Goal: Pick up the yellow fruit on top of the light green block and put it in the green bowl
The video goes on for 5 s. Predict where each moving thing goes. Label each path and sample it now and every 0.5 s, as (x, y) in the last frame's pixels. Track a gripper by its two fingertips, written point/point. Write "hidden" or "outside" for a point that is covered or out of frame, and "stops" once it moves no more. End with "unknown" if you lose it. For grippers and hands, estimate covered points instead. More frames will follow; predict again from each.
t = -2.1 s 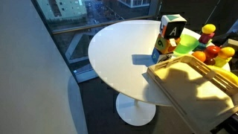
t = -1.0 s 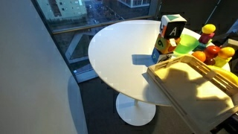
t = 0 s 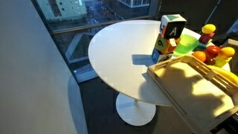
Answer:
yellow-orange mango: (226, 52) (226, 52) (226, 52) (226, 52) (226, 52) (226, 52) (226, 52) (226, 52) (226, 53) (226, 53) (225, 48)
gripper: outside outside outside outside outside outside outside/(233, 39) (236, 43)/(223, 46) (233, 47)/(220, 51) (229, 51)/(221, 54) (230, 48)/(221, 51)

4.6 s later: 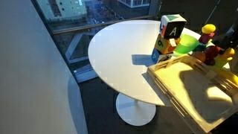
yellow-orange mango: (226, 53) (224, 47) (222, 40) (211, 33) (199, 33) (191, 38) (189, 43) (186, 47) stops
gripper: (229, 51)/(221, 54) (230, 47)/(221, 50) (226, 38)/(216, 41) (216, 31)/(206, 34) (204, 31)/(194, 33) (194, 36)/(185, 38) (192, 41)/(183, 44) (196, 42)/(183, 46) (203, 41)/(190, 45) (211, 34)/(197, 38) (227, 30)/(211, 35)

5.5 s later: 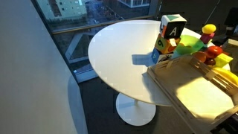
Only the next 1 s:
gripper: outside/(229, 35) outside outside

